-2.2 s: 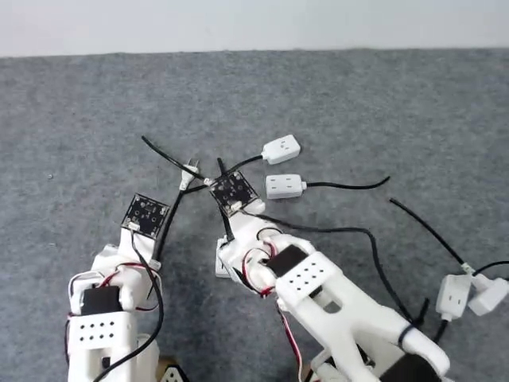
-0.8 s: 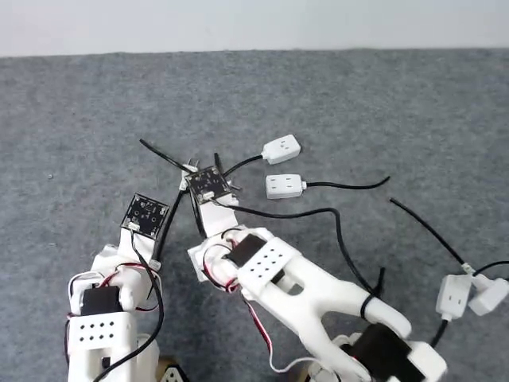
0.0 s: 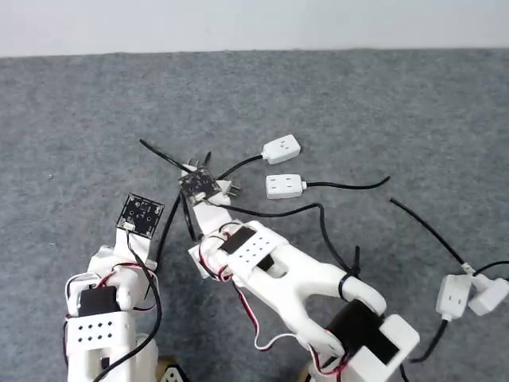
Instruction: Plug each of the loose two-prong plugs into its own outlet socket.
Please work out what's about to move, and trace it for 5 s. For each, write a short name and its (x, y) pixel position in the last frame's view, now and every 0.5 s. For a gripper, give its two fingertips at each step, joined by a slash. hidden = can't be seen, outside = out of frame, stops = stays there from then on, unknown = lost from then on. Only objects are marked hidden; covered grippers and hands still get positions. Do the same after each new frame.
white outlet socket with black cord: (285, 186) (285, 186) (285, 186) (285, 186) (285, 186) (285, 186) (284, 184) (282, 179) (281, 182) (267, 176) (252, 190)
white outlet socket with inserted plug: (453, 296) (453, 296) (453, 296) hidden hidden (465, 301) stops
left gripper: (132, 259)/(142, 263) (132, 259)/(142, 263) (132, 259)/(142, 263) (132, 259)/(142, 263) (133, 258)/(142, 260) (128, 255)/(138, 256) (124, 251)/(133, 252) (122, 248)/(132, 248) stops
right gripper: (231, 246)/(212, 255) (289, 230)/(269, 237) (379, 234)/(359, 235) (447, 260)/(427, 256) (442, 255)/(418, 256) (394, 216)/(373, 228) (342, 185)/(330, 207) (304, 171)/(300, 197) (288, 169)/(288, 195) (277, 169)/(268, 189) (263, 186)/(245, 196)

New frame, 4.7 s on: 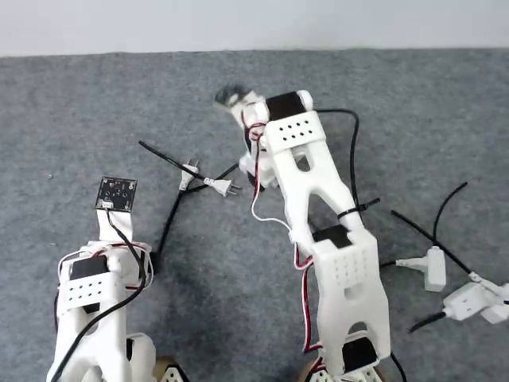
white outlet socket with black cord: (258, 170) (248, 203) (241, 233) stops
left gripper: (122, 246)/(131, 247) (122, 246)/(131, 247) (122, 246)/(131, 247) (122, 246)/(131, 247) (122, 246)/(131, 247) (122, 246)/(131, 247) (122, 246)/(131, 247) (122, 246)/(131, 247) (122, 246)/(131, 247) (129, 247)/(138, 248) (146, 249)/(157, 251)
right gripper: (270, 166)/(254, 183) (259, 200)/(238, 204) (252, 226)/(228, 230) (250, 224)/(223, 235) (240, 190)/(222, 206) (228, 183)/(218, 202) (223, 182)/(217, 200) (222, 184)/(218, 197) (225, 183)/(218, 194) (252, 190)/(243, 199) (312, 217)/(301, 223)

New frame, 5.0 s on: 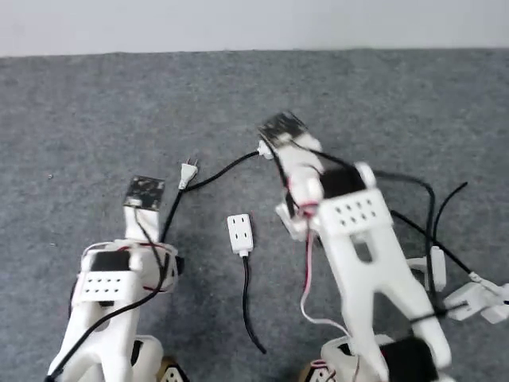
white outlet socket with black cord: (240, 234) (240, 234) (240, 234) (236, 238) (231, 241) (226, 243) (218, 237) (210, 231) stops
left gripper: (146, 249)/(157, 251) (187, 233)/(203, 235) (221, 221)/(247, 223) (220, 224)/(245, 227) (218, 228)/(243, 230) (215, 229)/(239, 232) (205, 223)/(230, 226) (196, 218)/(220, 220) (178, 228)/(196, 229) (154, 240)/(170, 241) (154, 241)/(170, 242)
right gripper: (312, 217)/(301, 223) (337, 242)/(325, 246) (339, 242)/(327, 246) (339, 243)/(327, 247) (338, 244)/(326, 248) (338, 244)/(326, 248) (338, 244)/(326, 248) (338, 244)/(326, 248) (331, 246)/(319, 250) (315, 240)/(303, 244) (308, 237)/(295, 242)

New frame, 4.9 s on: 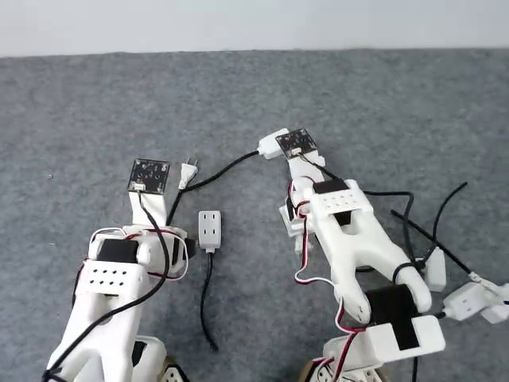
white two-prong plug with black cord: (301, 242) (301, 242) (301, 242) (301, 242) (300, 243) (313, 235) hidden hidden hidden hidden hidden
left gripper: (154, 240)/(170, 242) (154, 241)/(170, 243) (154, 241)/(170, 243) (154, 241)/(170, 243) (154, 241)/(170, 243) (155, 243)/(171, 246) (159, 243)/(175, 246) (178, 251)/(193, 258) (174, 258)/(189, 265) (142, 244)/(157, 247) (142, 244)/(157, 247)
right gripper: (308, 237)/(295, 242) (309, 237)/(293, 243) (309, 237)/(291, 244) (307, 238)/(289, 244) (305, 238)/(292, 243) (317, 228)/(304, 232) (285, 230)/(274, 237) (259, 241)/(250, 250) (255, 235)/(245, 243) (250, 218)/(238, 222) (230, 215)/(218, 220)

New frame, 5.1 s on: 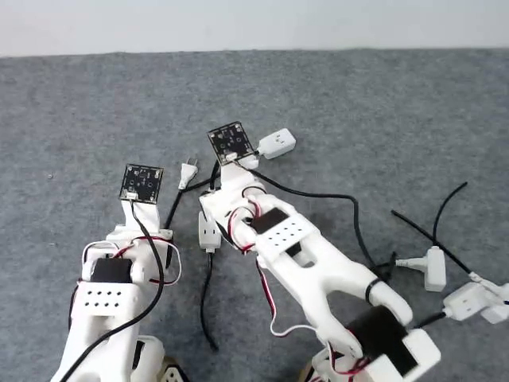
white outlet socket with black cord: (210, 231) (210, 231) (211, 237) (213, 250) (218, 260) (223, 269) (227, 278) (233, 284) (240, 288) (240, 288) hidden
left gripper: (142, 244)/(157, 247) (142, 244)/(157, 247) (142, 244)/(157, 247) (142, 244)/(157, 247) (141, 245)/(156, 247) (139, 245)/(155, 247) (140, 246)/(155, 248) (138, 244)/(153, 246) (134, 240)/(149, 241) (128, 240)/(143, 240) (111, 233)/(126, 232)
right gripper: (226, 215)/(214, 220) (221, 214)/(209, 218) (219, 220)/(207, 225) (221, 232)/(209, 239) (226, 241)/(214, 248) (230, 250)/(219, 258) (234, 259)/(223, 268) (239, 267)/(229, 276) (246, 274)/(236, 283) (250, 273)/(235, 281) (249, 283)/(228, 298)

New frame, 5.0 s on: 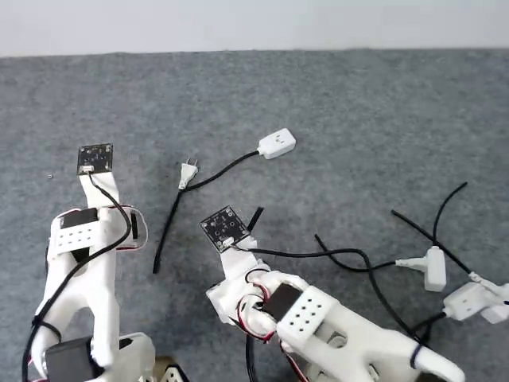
white outlet socket with black cord: hidden hidden (274, 268) hidden (429, 219) (428, 219) hidden (428, 219) stops
left gripper: (111, 233)/(126, 232) (111, 233)/(126, 232) (111, 233)/(126, 232) (114, 233)/(129, 232) (117, 233)/(132, 232) (122, 234)/(137, 234) (120, 234)/(135, 234) (120, 234)/(135, 234) (120, 233)/(135, 233) (122, 234)/(138, 234) (127, 236)/(142, 236)
right gripper: (249, 283)/(228, 298) (246, 279)/(227, 292) (285, 257)/(265, 267) (408, 226)/(386, 227) (444, 221)/(420, 218) (437, 211)/(408, 205) (376, 169)/(350, 160) (333, 141)/(309, 129) (306, 138)/(282, 127) (294, 144)/(270, 139) (294, 146)/(271, 142)

